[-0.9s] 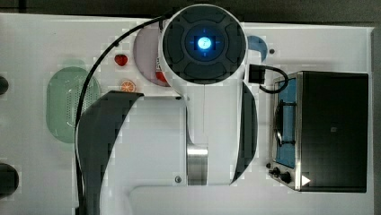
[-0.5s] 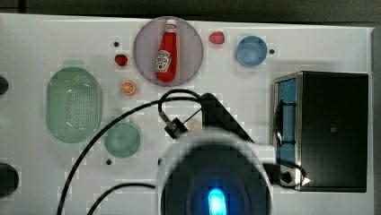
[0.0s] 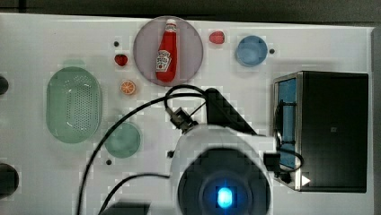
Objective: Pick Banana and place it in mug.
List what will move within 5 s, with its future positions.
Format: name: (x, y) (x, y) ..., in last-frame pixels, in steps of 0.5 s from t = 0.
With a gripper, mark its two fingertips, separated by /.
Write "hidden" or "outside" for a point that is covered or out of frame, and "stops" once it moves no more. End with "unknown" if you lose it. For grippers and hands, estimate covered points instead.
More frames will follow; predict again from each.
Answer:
peeled yellow toy banana: hidden (194, 133) hidden (194, 133) (194, 134) (195, 135) (197, 137) (198, 144) hidden (117, 164) (88, 162)
gripper: (216, 155)/(188, 123) (210, 158)/(190, 136) (216, 137)/(192, 124) (220, 134)/(198, 126) (213, 138)/(194, 132) (206, 132)/(196, 129) (207, 131)/(196, 128) (213, 133)/(199, 129) (195, 143)/(181, 139) (118, 158)/(105, 153) (90, 154)/(77, 149)

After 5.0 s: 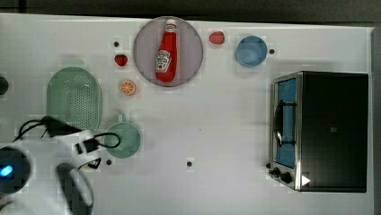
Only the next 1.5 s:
peeled yellow toy banana: (86, 162) hidden (130, 199) (123, 188)
gripper: (91, 153)/(78, 147) (128, 157)/(112, 147) (123, 146)/(98, 130) (127, 144)/(100, 122)

